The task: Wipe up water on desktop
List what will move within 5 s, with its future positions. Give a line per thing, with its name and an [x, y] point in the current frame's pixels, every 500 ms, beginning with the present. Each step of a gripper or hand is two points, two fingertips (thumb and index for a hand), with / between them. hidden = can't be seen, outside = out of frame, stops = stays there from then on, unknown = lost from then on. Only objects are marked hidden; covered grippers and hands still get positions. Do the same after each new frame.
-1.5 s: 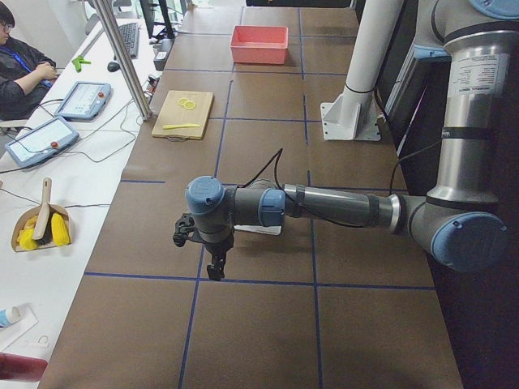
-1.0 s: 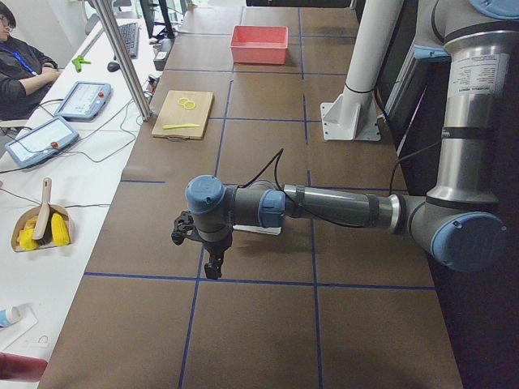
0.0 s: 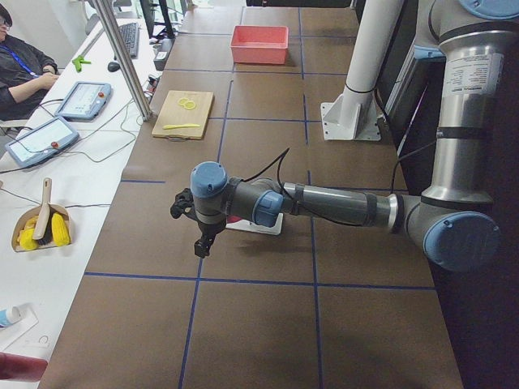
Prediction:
pink cloth: [242, 207] [242, 207] [242, 207] [242, 207] [241, 206] [241, 205] [241, 200] [242, 166] [242, 132] [242, 106] [242, 89]
hand on the left: [54, 75]/[59, 79] [52, 83]/[57, 87] [49, 91]/[54, 95] [40, 102]/[45, 107] [31, 113]/[35, 119] [22, 125]/[25, 130] [15, 135]/[16, 141] stops
robot's left gripper: [207, 255]/[221, 231] [218, 230]/[227, 206] [230, 217]/[236, 196] [235, 214]/[240, 194] [237, 209]/[240, 197] [238, 203]/[238, 202] [236, 190]/[236, 189] [229, 153]/[228, 152] [236, 115]/[236, 115] [237, 91]/[237, 91] [239, 80]/[238, 80]
robot's right gripper: [264, 8]/[261, 2] [262, 12]/[261, 6] [262, 13]/[261, 7] [263, 13]/[261, 7] [263, 13]/[261, 7] [263, 13]/[261, 7] [262, 13]/[260, 7] [261, 15]/[257, 9] [255, 23]/[247, 18] [254, 31]/[243, 27] [262, 54]/[248, 50]

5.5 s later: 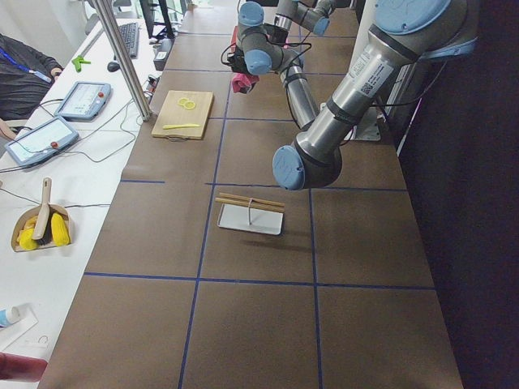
pink cloth: [244, 83] [253, 80] [263, 78] [266, 78] hidden hidden hidden hidden [264, 63] [263, 63] [265, 70]
robot's left gripper: [242, 73]/[241, 73] [259, 66]/[258, 66] [264, 65]/[263, 65] [265, 65]/[264, 65] [271, 65]/[261, 62] [273, 83]/[256, 71] [264, 111]/[254, 95] [262, 136]/[262, 119] [253, 173]/[261, 156] [242, 233]/[251, 209] [253, 278]/[259, 249]
robot's right gripper: [273, 74]/[259, 68] [276, 77]/[261, 71] [276, 76]/[262, 72] [269, 76]/[268, 76] [269, 76]/[268, 76] [267, 77]/[266, 77] [266, 74]/[266, 74] [267, 68]/[267, 68] stops

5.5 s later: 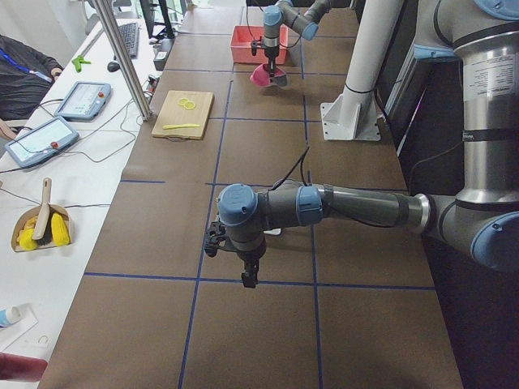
pink cloth: [268, 76] [268, 85] [268, 93] [268, 98] [268, 101] [268, 92] [266, 92] [264, 92] [260, 99] [259, 76] [258, 48]
robot's left gripper: [255, 282]/[260, 252] [255, 282]/[260, 252] [255, 282]/[260, 252] [256, 283]/[261, 253] [256, 283]/[261, 253] [256, 282]/[261, 253] [256, 283]/[261, 254] [252, 291]/[259, 262] stops
robot's right gripper: [270, 78]/[270, 78] [270, 87]/[270, 87] [271, 99]/[271, 98] [269, 116]/[269, 115] [269, 114]/[269, 114] [270, 93]/[270, 93] [269, 81]/[269, 81] [265, 95]/[265, 95] [263, 102]/[263, 102] [260, 90]/[260, 90] [260, 54]/[260, 53]

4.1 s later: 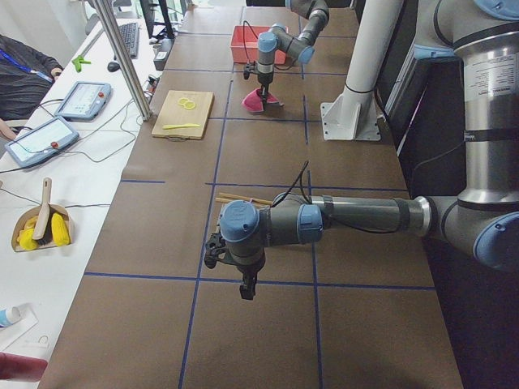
pink cloth: [259, 100] [259, 73] [258, 45] [258, 25] [261, 14] [263, 28] [266, 46] stops
robot's right gripper: [263, 102]/[263, 102] [260, 87]/[260, 86] [260, 49]/[260, 48] [262, 17]/[262, 17] [264, 10]/[264, 9] [265, 11]/[264, 5] [269, 6]/outside [276, 7]/outside stops

